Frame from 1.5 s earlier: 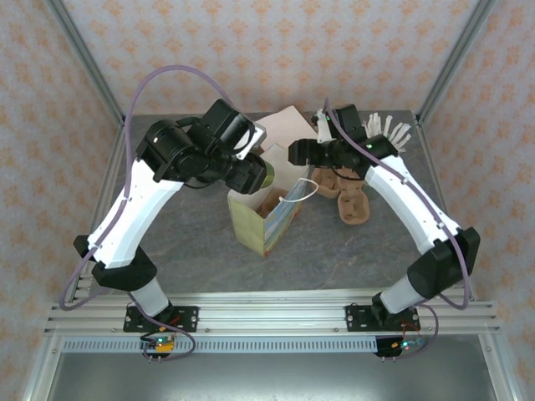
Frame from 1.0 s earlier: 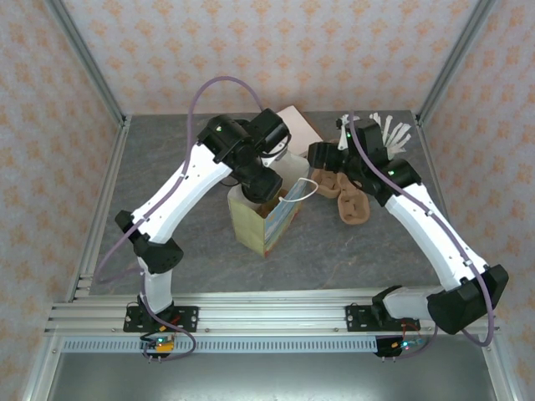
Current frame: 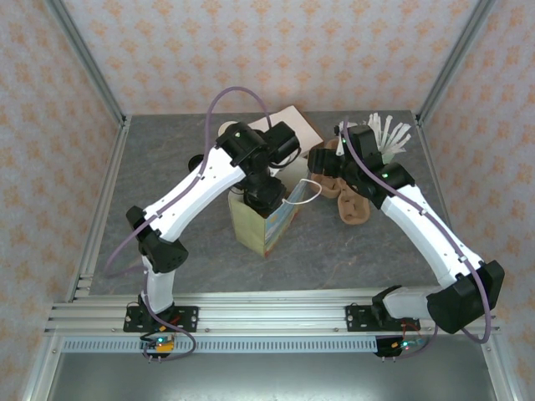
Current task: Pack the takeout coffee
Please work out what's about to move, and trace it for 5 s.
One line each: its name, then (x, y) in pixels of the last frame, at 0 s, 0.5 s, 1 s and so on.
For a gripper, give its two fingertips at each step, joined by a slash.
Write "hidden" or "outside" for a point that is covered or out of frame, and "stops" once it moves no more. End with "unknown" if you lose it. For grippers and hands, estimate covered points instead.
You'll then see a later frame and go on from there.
robot's left gripper: (252, 189)/(271, 200) (242, 188)/(262, 199) (247, 193)/(266, 204) (247, 192)/(264, 204) (246, 194)/(262, 208) (246, 194)/(262, 208) (246, 195)/(262, 208) (244, 197)/(259, 211) (246, 196)/(262, 209) stops
robot's right gripper: (314, 157)/(339, 158) (314, 157)/(339, 158) (314, 157)/(339, 158) (314, 157)/(339, 158) (314, 157)/(339, 158) (309, 158)/(325, 158) (302, 160)/(310, 160) stops

